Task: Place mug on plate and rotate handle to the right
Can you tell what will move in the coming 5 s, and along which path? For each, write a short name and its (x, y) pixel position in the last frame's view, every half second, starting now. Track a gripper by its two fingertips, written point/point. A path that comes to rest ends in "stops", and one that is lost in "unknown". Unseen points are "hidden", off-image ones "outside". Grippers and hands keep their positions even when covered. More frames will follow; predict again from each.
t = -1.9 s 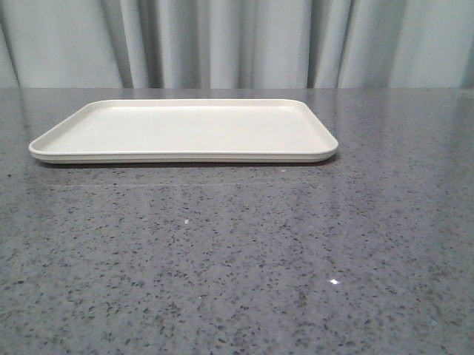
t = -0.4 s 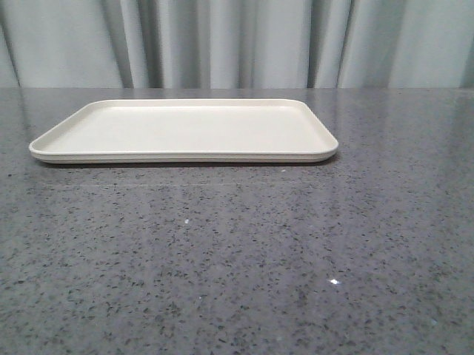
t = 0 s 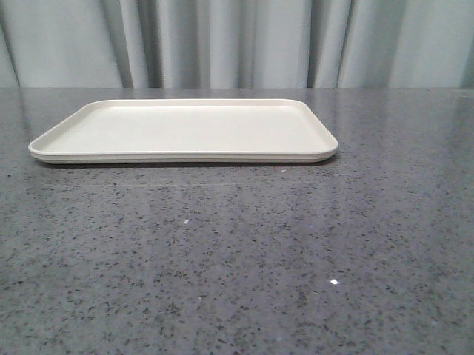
white smiley mug with black handle: hidden hidden hidden hidden hidden hidden (27, 27) (111, 55) (178, 84) (182, 98) (183, 101)
left gripper: outside outside outside outside outside outside outside outside (139, 67)/(146, 65) (141, 78)/(158, 76) (125, 65)/(165, 63)

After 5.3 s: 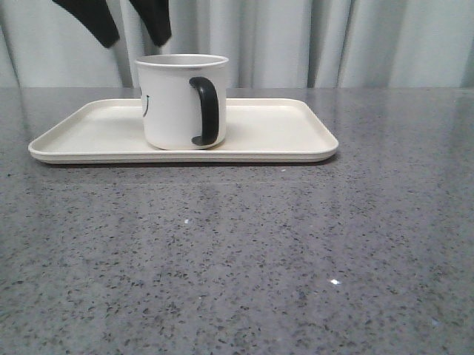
white smiley mug with black handle: (183, 101) (183, 101) (183, 101) (183, 101) (181, 96) (179, 91) (175, 56) (180, 25) (199, 57) (203, 72) (201, 83)
right gripper: outside outside outside outside outside outside (210, 80)/(221, 84) outside (196, 37)/(202, 35) (196, 53)/(202, 50) (192, 63)/(198, 60)

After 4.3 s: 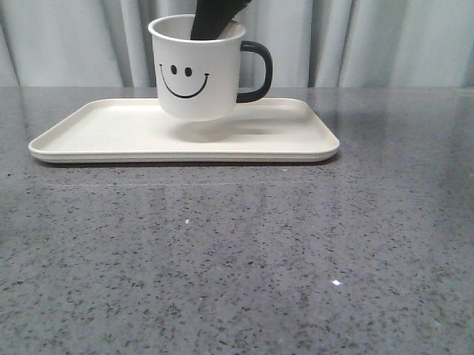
white smiley mug with black handle: (204, 68) (202, 79) (200, 90) (198, 92) (199, 92) (189, 100) stops
right gripper: (197, 49)/(203, 46) (194, 59)/(200, 56) (190, 69)/(196, 65) (188, 71)/(194, 67) (188, 72)/(195, 68) (187, 72)/(198, 67) (187, 34)/(196, 30) outside outside outside outside

